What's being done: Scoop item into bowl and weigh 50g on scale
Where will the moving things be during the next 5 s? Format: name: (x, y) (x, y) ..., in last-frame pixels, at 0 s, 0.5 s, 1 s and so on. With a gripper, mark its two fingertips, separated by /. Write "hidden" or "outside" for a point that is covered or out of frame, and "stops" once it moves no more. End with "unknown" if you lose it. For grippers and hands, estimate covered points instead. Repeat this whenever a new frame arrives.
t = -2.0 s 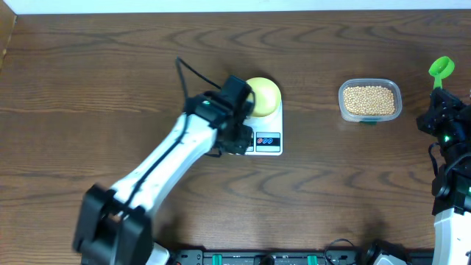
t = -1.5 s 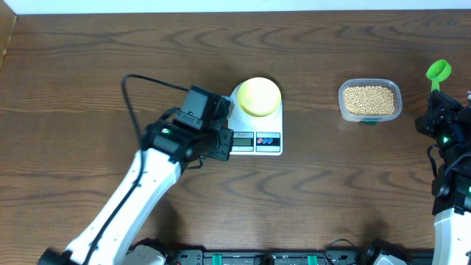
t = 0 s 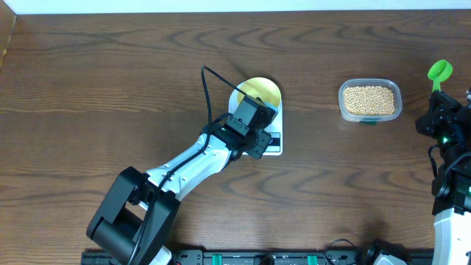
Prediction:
robot's left gripper: (259, 137)/(260, 137) (258, 141)/(259, 141) (259, 138)/(260, 139) (260, 139)/(261, 140) (260, 139)/(261, 139) (259, 139)/(260, 140) (258, 139)/(259, 140) (258, 140)/(259, 140) (258, 140)/(259, 141) (255, 142)/(256, 143) (223, 102)/(224, 102)

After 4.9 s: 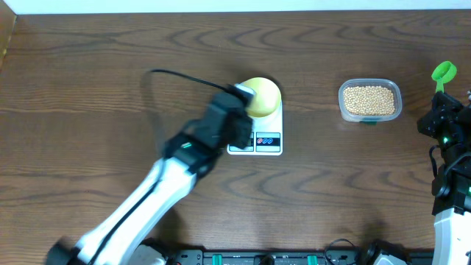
green plastic scoop: (443, 78) (442, 79) (460, 84) hidden hidden hidden (466, 59) (444, 58) (431, 72) stops
robot's left gripper: (240, 113)/(241, 113) (139, 118)/(140, 118) (112, 142)/(148, 126) (123, 148)/(156, 134) (117, 125)/(150, 111) (141, 100)/(170, 90) (183, 113)/(204, 107) (213, 128)/(242, 133) (239, 142)/(243, 144) (245, 139)/(246, 139) (257, 138)/(258, 139)
robot's right gripper: (440, 94)/(440, 94) (439, 95)/(439, 95) (460, 101)/(460, 101) outside outside outside (461, 76)/(461, 76) (442, 79)/(442, 79) (431, 91)/(431, 91) stops

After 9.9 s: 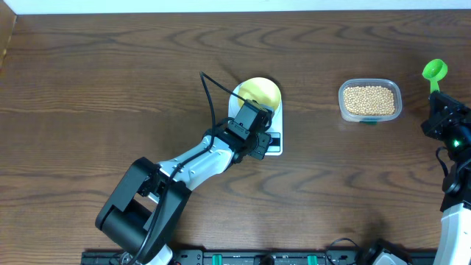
green plastic scoop: (434, 77) (434, 77) (434, 78) (434, 78) (434, 78) (434, 79) (434, 81) hidden hidden (470, 93) (470, 77)
robot's left gripper: (258, 140)/(259, 140) (258, 140)/(259, 140) (258, 140)/(259, 140) (258, 140)/(259, 141) (256, 142)/(257, 142) (224, 107)/(225, 107) (116, 128)/(155, 115) (123, 142)/(160, 130) (129, 146)/(165, 135) stops
robot's right gripper: (435, 94)/(435, 94) (435, 94)/(435, 94) (434, 95)/(434, 95) (435, 95)/(435, 95) (435, 95)/(435, 95) (435, 96)/(435, 96) (440, 98)/(440, 98) outside outside (470, 104)/(470, 104) outside

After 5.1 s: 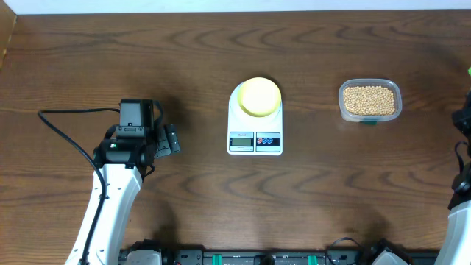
green plastic scoop: (470, 74) (459, 69) (426, 61) (414, 66) (412, 69) stops
robot's left gripper: (131, 147)/(167, 137) (131, 147)/(167, 137) (131, 145)/(167, 134) (174, 131)/(204, 124) (215, 141)/(219, 141) (234, 144)/(235, 144) (252, 145)/(253, 145) (256, 139)/(257, 139) stops
robot's right gripper: outside (459, 86)/(459, 86) (422, 79)/(422, 79) (416, 85)/(416, 85) (414, 87)/(414, 87) stops

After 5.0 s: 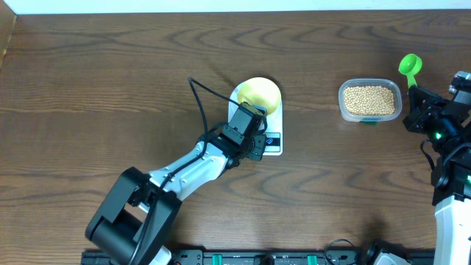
green plastic scoop: (411, 71) (411, 71) (411, 71) (411, 71) (411, 71) (411, 71) (411, 71) (411, 71) (411, 72) (410, 80) (410, 85)
robot's left gripper: (256, 140)/(257, 140) (259, 137)/(260, 138) (259, 139)/(260, 139) (260, 138)/(261, 139) (259, 139)/(260, 139) (259, 140)/(260, 140) (260, 139)/(261, 139) (257, 138)/(258, 138) (195, 127)/(205, 127) (144, 139)/(181, 130) (144, 140)/(181, 130)
robot's right gripper: (413, 89)/(413, 89) (413, 89)/(413, 89) (413, 89)/(413, 89) (413, 89)/(413, 89) (413, 89)/(413, 89) (413, 89)/(413, 89) (413, 89)/(413, 89) (413, 89)/(413, 89) (412, 90)/(412, 90) (405, 99)/(405, 99) (420, 101)/(420, 101)

